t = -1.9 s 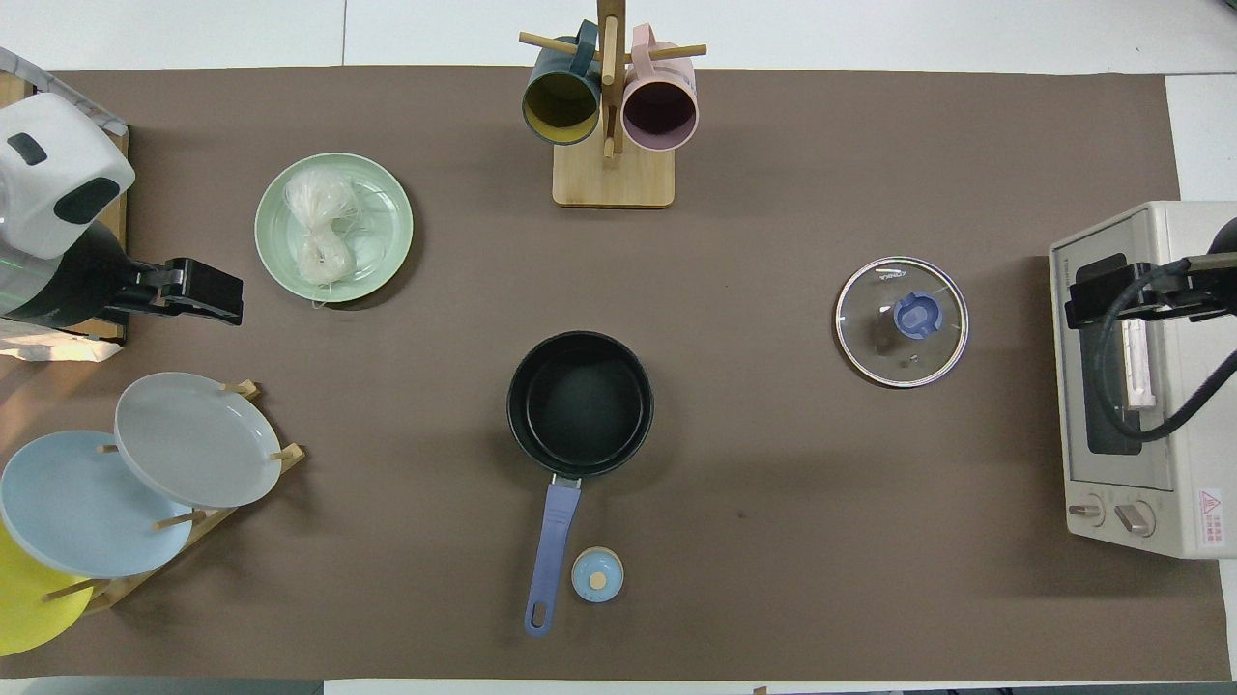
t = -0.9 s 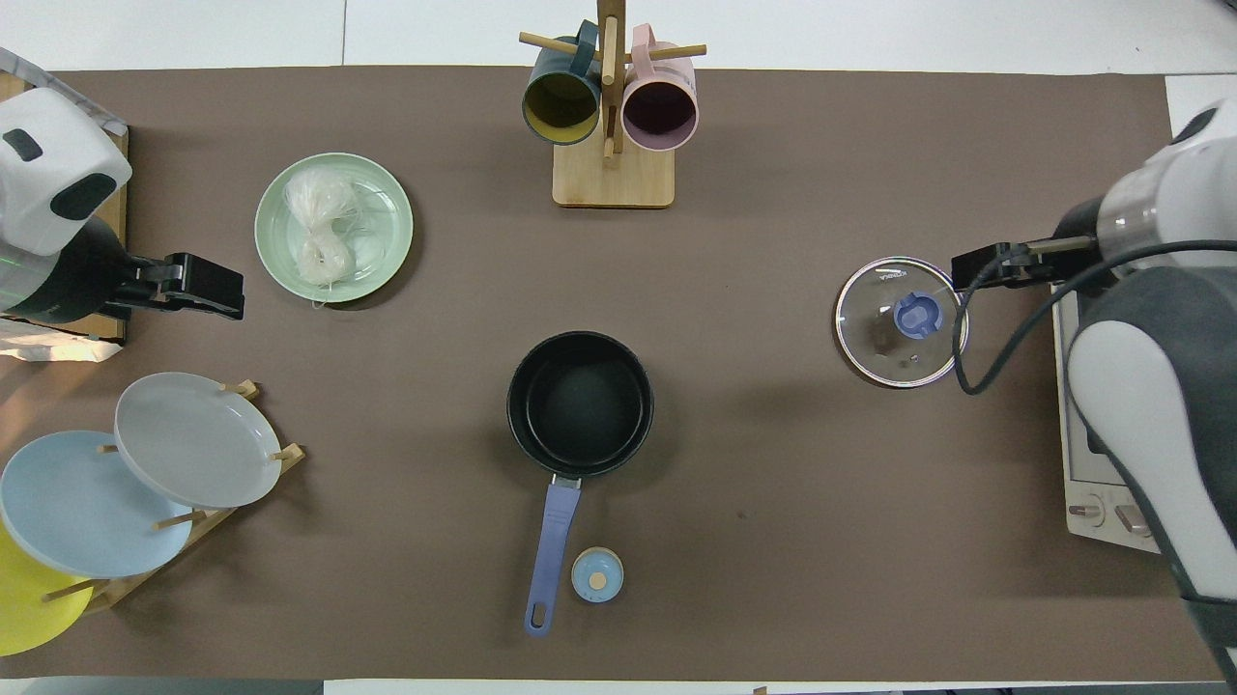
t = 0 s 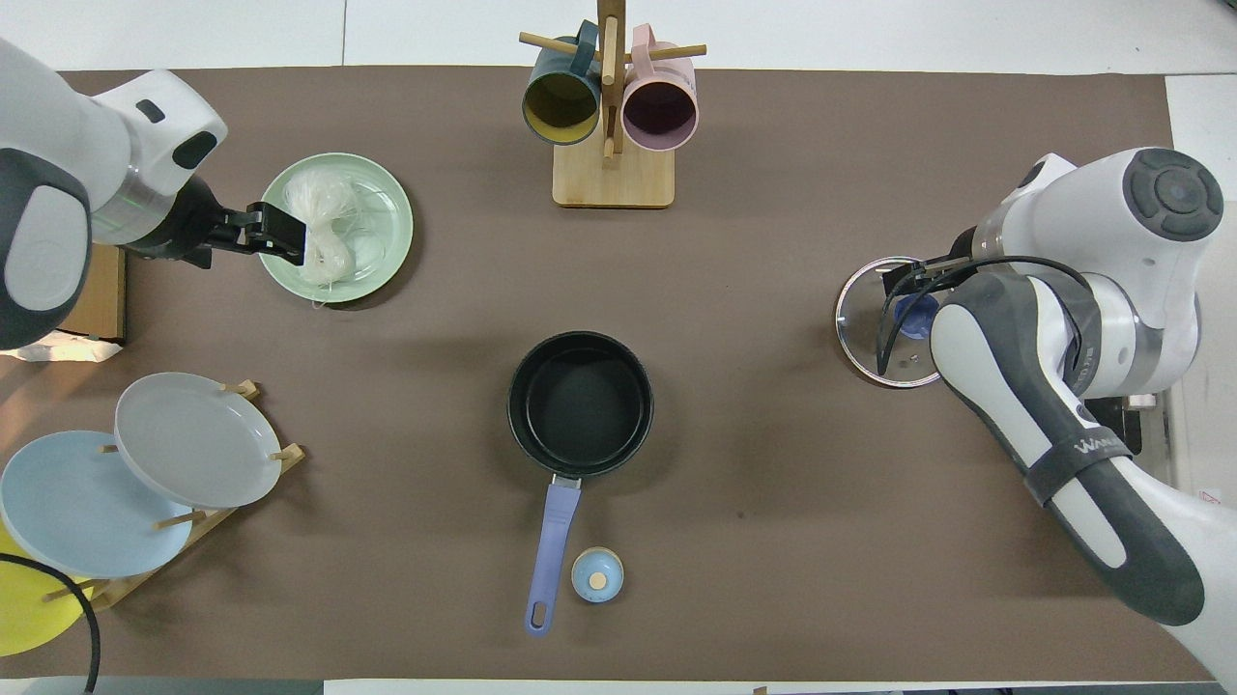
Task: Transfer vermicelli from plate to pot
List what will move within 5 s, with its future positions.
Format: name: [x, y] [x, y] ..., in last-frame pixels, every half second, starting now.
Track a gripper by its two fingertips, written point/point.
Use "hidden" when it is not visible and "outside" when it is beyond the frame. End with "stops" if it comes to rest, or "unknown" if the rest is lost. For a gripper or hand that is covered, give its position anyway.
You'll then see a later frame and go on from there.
white vermicelli bundle: [323, 226] [323, 226] [323, 226] [323, 226] [321, 224] [306, 231] [443, 340] [580, 419] [596, 412] [583, 404] [578, 404]
glass lid with blue knob: [901, 322] [901, 322] [901, 322] [902, 321] [903, 319] [910, 311] [903, 299] [883, 308] [847, 321] [825, 328] [761, 340]
robot's left gripper: [295, 250]/[209, 254] [328, 222]/[253, 226] [351, 211]/[282, 214] [341, 220]/[285, 219] [328, 217]/[307, 218] [311, 223]/[289, 228] [447, 327]/[422, 333] [585, 411]/[563, 414] [599, 397]/[580, 400] [591, 382]/[548, 387] [460, 296]/[376, 311]
robot's right gripper: [960, 276]/[891, 288] [946, 297]/[881, 313] [941, 307]/[877, 323] [931, 309]/[883, 322] [922, 312]/[888, 321] [927, 303]/[894, 312] [922, 290]/[888, 301] [903, 297]/[869, 307] [870, 312]/[834, 321] [847, 320]/[810, 328] [788, 336]/[750, 340]

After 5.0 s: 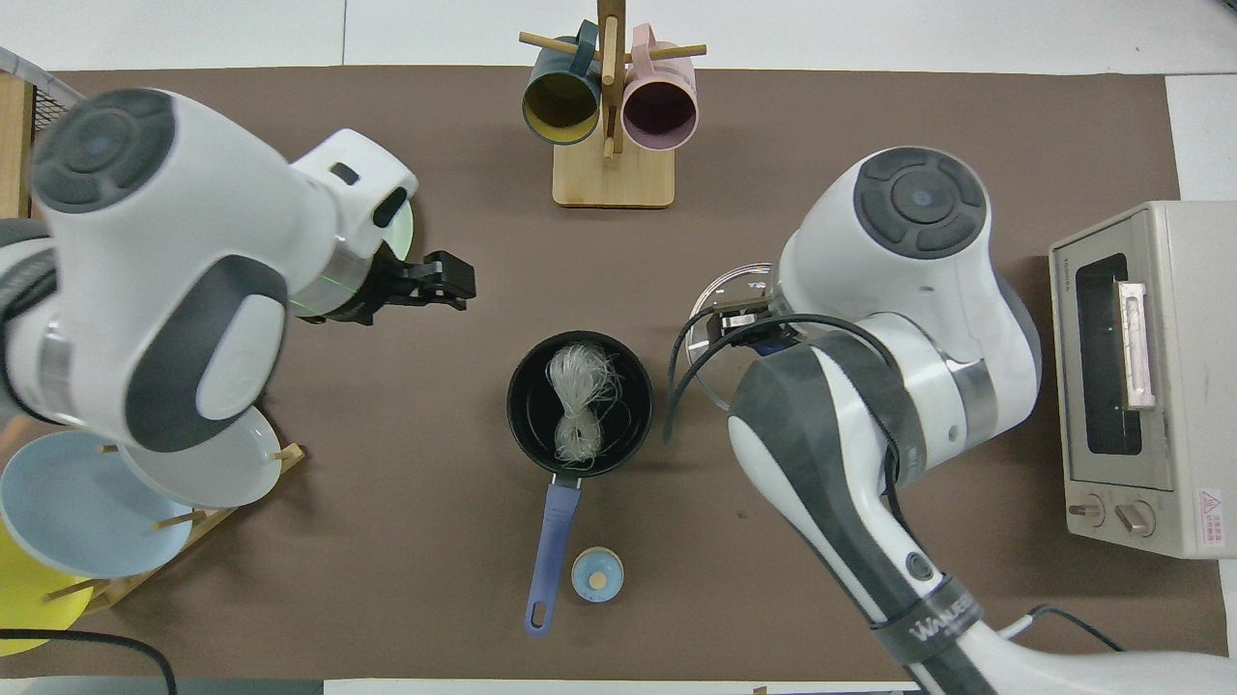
glass lid with blue knob: [761, 340] [628, 398] hidden hidden hidden hidden hidden hidden hidden hidden [580, 404]
robot's left gripper: [460, 296]/[376, 311] [263, 308]/[167, 311] [225, 330]/[121, 330] [212, 327]/[101, 329] [180, 319]/[68, 327] [171, 324]/[59, 333] [198, 324]/[91, 333] [197, 323]/[89, 332] [197, 323]/[89, 332] [200, 323]/[92, 332] [208, 325]/[100, 332]
robot's right gripper: [788, 336]/[750, 340] [664, 398]/[624, 395] [592, 434]/[555, 429] [591, 428]/[556, 423] [593, 420]/[557, 416] [592, 417]/[557, 413] [596, 413]/[560, 409] [596, 412]/[560, 407] [600, 409]/[557, 404] stops

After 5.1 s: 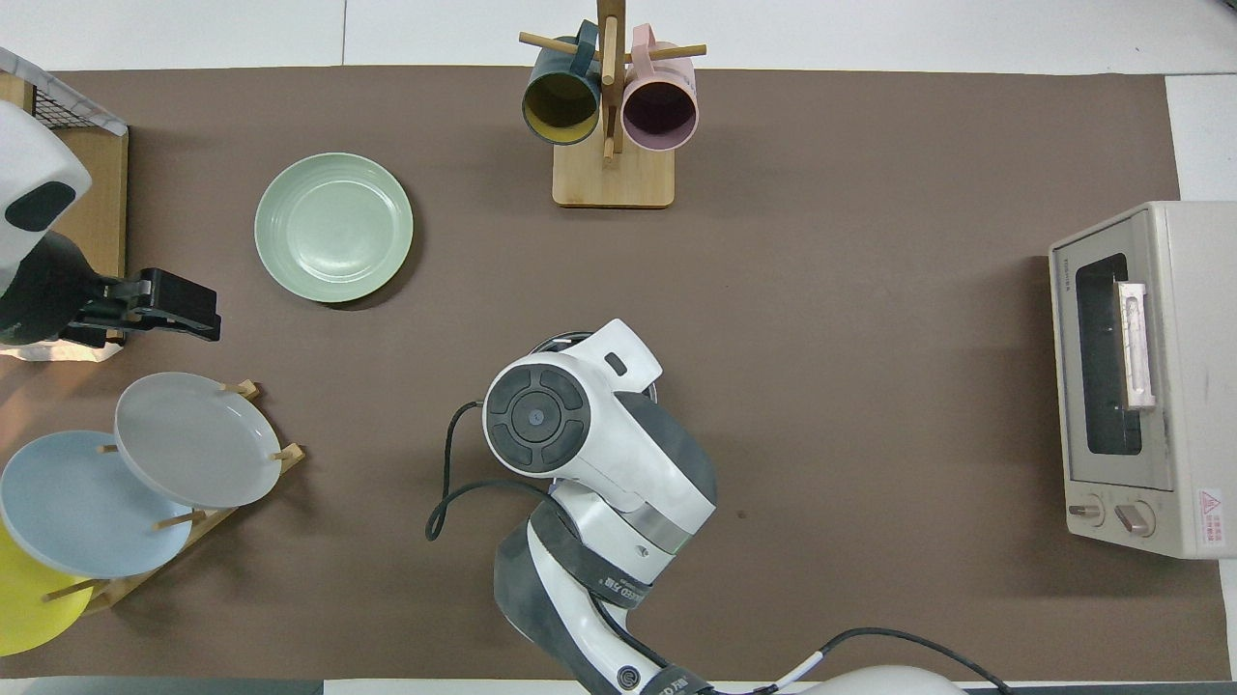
robot's right gripper: [601, 402]/[565, 399] [629, 394]/[558, 387] [715, 324]/[632, 313] [970, 285]/[870, 289] [1193, 337]/[1078, 348] [1200, 334]/[1088, 343] [1206, 335]/[1093, 343] [1214, 335]/[1101, 341] [1196, 330]/[1086, 336] stops

